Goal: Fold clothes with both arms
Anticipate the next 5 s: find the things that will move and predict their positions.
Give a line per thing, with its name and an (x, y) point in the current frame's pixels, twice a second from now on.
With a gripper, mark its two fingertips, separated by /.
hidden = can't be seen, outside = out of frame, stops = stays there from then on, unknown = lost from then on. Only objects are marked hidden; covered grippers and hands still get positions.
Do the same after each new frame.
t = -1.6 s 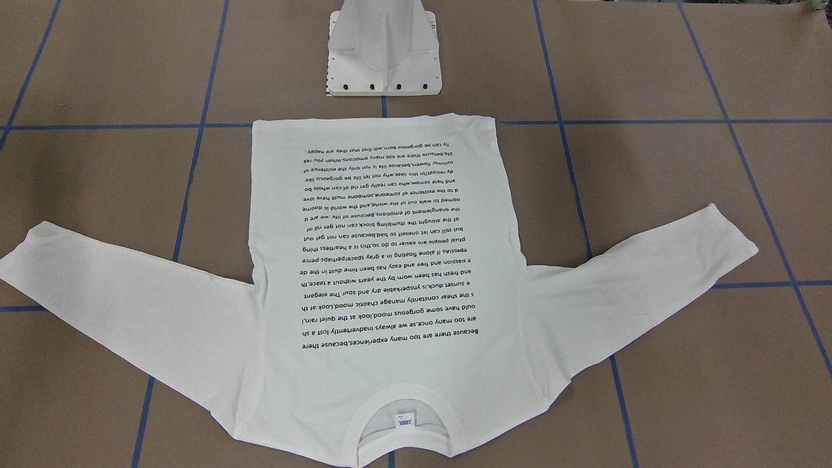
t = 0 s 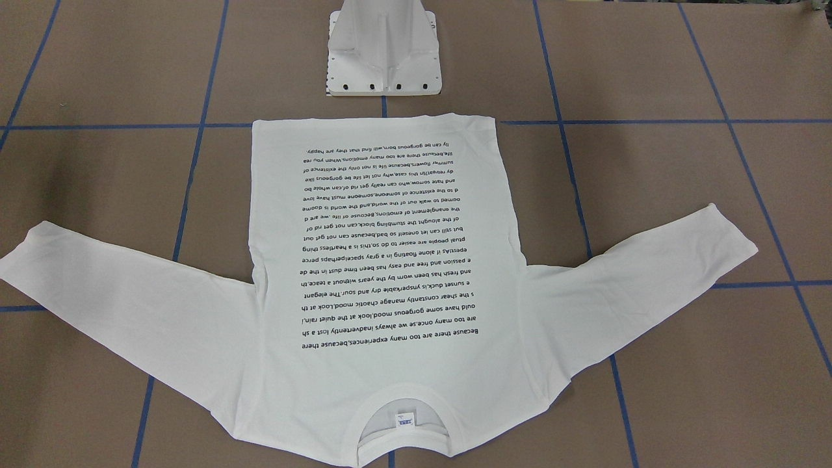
white long-sleeved shirt: (386, 294) (386, 294) (386, 294) (386, 294) (386, 294) (386, 294) (386, 294) (389, 294) (401, 296) (414, 298) (423, 298)
robot's right gripper: outside (12, 252)/outside (13, 257)/outside (19, 259)/outside (28, 261)/outside (24, 266)/outside (13, 267)/(12, 267) (21, 255)/(21, 255) (153, 236)/(152, 236) (337, 261)/(336, 261) (450, 267)/(449, 267)

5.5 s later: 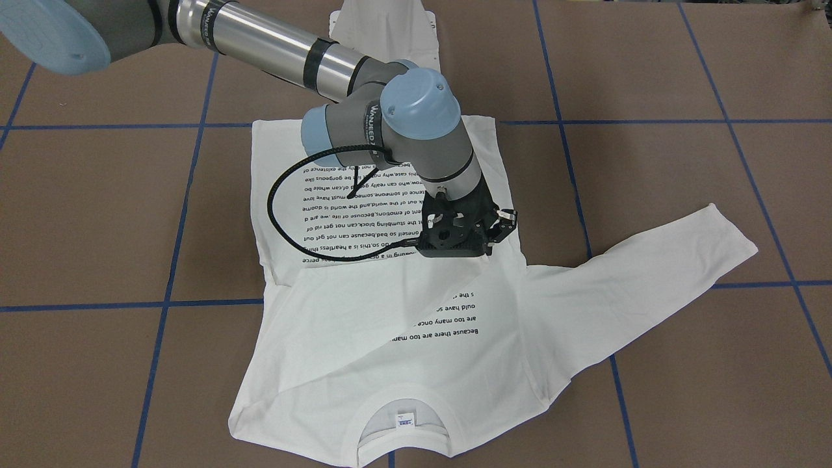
white long-sleeved shirt: (426, 296) (428, 296) (428, 296) (428, 296) (428, 296) (428, 296) (428, 296) (428, 296) (426, 296) (421, 296) (407, 296)
robot's left gripper: outside outside outside/(809, 146) (800, 197)/(755, 186) (775, 231)/(735, 224) (771, 246)/(738, 240) (759, 247)/(731, 242) (749, 247)/(731, 244) (735, 251)/(733, 251) (691, 239)/(690, 239) (527, 221)/(526, 221)
robot's right gripper: (488, 252)/(487, 252) (510, 239)/(507, 239) (551, 223)/(517, 223) (507, 251)/(455, 246) (371, 301)/(326, 289) (346, 304)/(301, 294) (347, 303)/(302, 293) (353, 296)/(308, 287) (348, 292)/(304, 283) (318, 283)/(276, 276) (239, 286)/(197, 278)

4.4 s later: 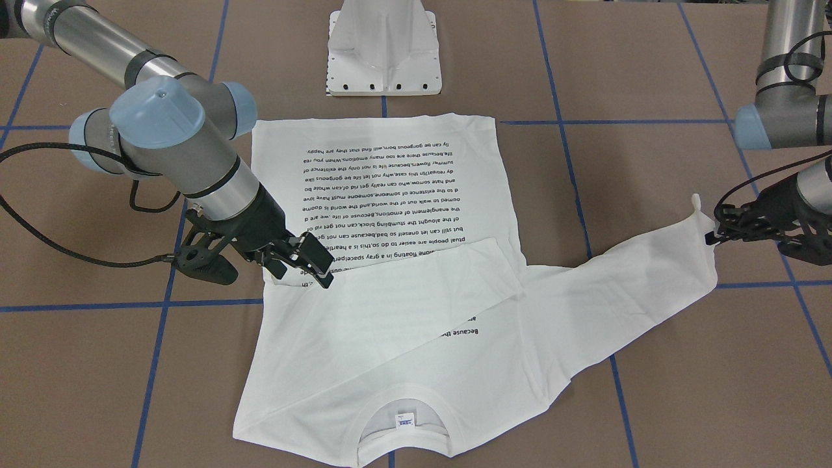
white long-sleeved shirt: (424, 296) (410, 296) (397, 295) (386, 295) stops
robot's left gripper: (707, 242)/(706, 242) (579, 225)/(578, 225) (371, 211)/(370, 211) (273, 207)/(272, 206) (257, 211)/(255, 211) (267, 205)/(226, 200) (309, 197)/(262, 189) (380, 186)/(336, 173) (391, 179)/(346, 165) (395, 171)/(350, 155) (400, 168)/(356, 152)
robot's right gripper: (329, 284)/(286, 277) (263, 286)/(221, 278) (160, 282)/(119, 276) (104, 269)/(64, 265) (100, 270)/(59, 266) (107, 267)/(67, 263) (198, 218)/(162, 212) (277, 146)/(245, 137) (275, 129)/(249, 118) stops

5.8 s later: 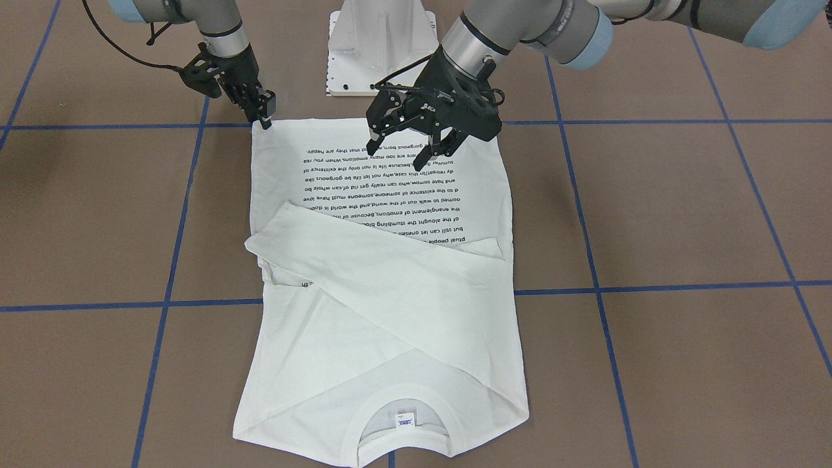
white long-sleeved shirt: (385, 295) (385, 295) (385, 295) (385, 295) (385, 295) (385, 295) (385, 295) (385, 294) (387, 287) (389, 280) (387, 264)
robot's left gripper: (413, 169)/(370, 153) (417, 170)/(374, 155) (461, 160)/(422, 154) (509, 126)/(476, 129) (506, 123)/(478, 128) (501, 128)/(485, 131) (498, 127)/(485, 130) (494, 124)/(483, 126) (485, 114)/(484, 114) (477, 92)/(477, 92) (473, 73)/(472, 73)
robot's right gripper: (268, 129)/(254, 123) (262, 127)/(260, 126) (263, 125)/(262, 124) (265, 122)/(264, 122) (267, 121)/(266, 121) (268, 122)/(267, 122) (267, 124)/(267, 123) (267, 124)/(267, 123) (270, 121)/(270, 121) (275, 97)/(275, 96) (269, 73)/(269, 73)

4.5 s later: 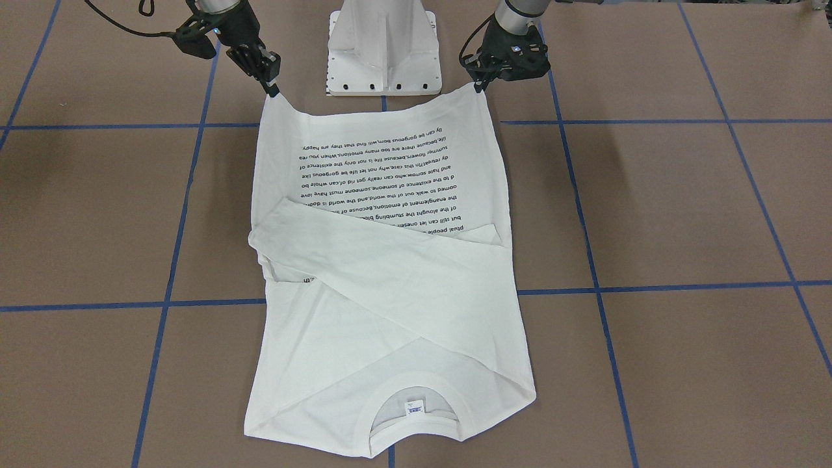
white long-sleeved shirt: (389, 279) (387, 263) (387, 258) (388, 276) (390, 295) (391, 310) (389, 316) stops
robot's left gripper: (477, 91)/(476, 91) (473, 71)/(472, 72) (473, 87)/(473, 87) (493, 148)/(492, 148) (521, 208)/(520, 208) (535, 270)/(534, 270) (542, 309)/(541, 309) (548, 331)/(547, 331) (550, 339)/(548, 340) (561, 345)/(558, 346) (608, 367)/(600, 370)
robot's right gripper: (275, 95)/(274, 95) (269, 73)/(268, 73) (254, 94)/(253, 94) (264, 155)/(264, 155) (247, 223)/(247, 223) (242, 300)/(241, 300) (242, 363)/(241, 362) (238, 377)/(237, 376) (242, 386)/(241, 386) (247, 388)/(247, 387) (251, 398)/(234, 380)

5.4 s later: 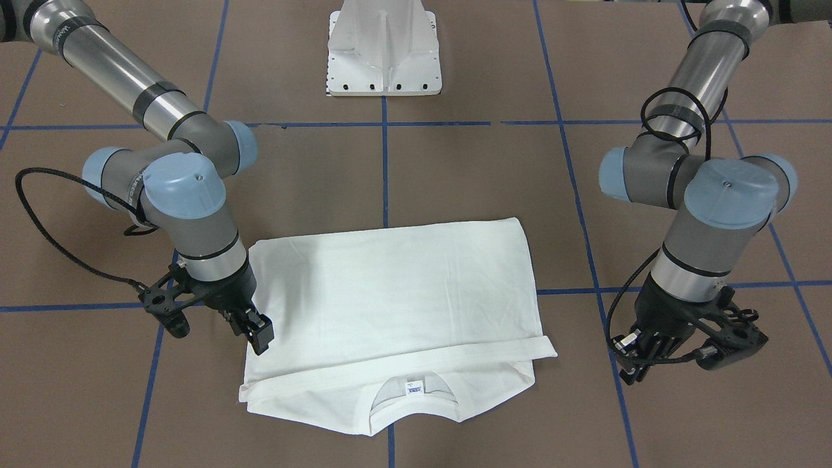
white long-sleeved shirt: (393, 321) (393, 321) (393, 321) (392, 321) (391, 320) (375, 293) (344, 236) (313, 179) stops
robot's left gripper: (633, 378)/(625, 381) (633, 380)/(625, 382) (633, 378)/(624, 381) (633, 376)/(624, 379) (633, 376)/(624, 378) (629, 375)/(621, 377) (568, 323)/(561, 324) (505, 238)/(498, 238) (468, 188)/(458, 189) (454, 158)/(440, 162) (448, 152)/(435, 156)
robot's right gripper: (261, 353)/(242, 335) (270, 256)/(251, 241) (272, 239)/(253, 224) (271, 253)/(252, 236) (262, 251)/(256, 246) (261, 209)/(261, 209) (264, 102)/(264, 102) (262, 32)/(260, 31) (281, 49)/(247, 28) (288, 144)/(250, 121) (285, 178)/(246, 157)

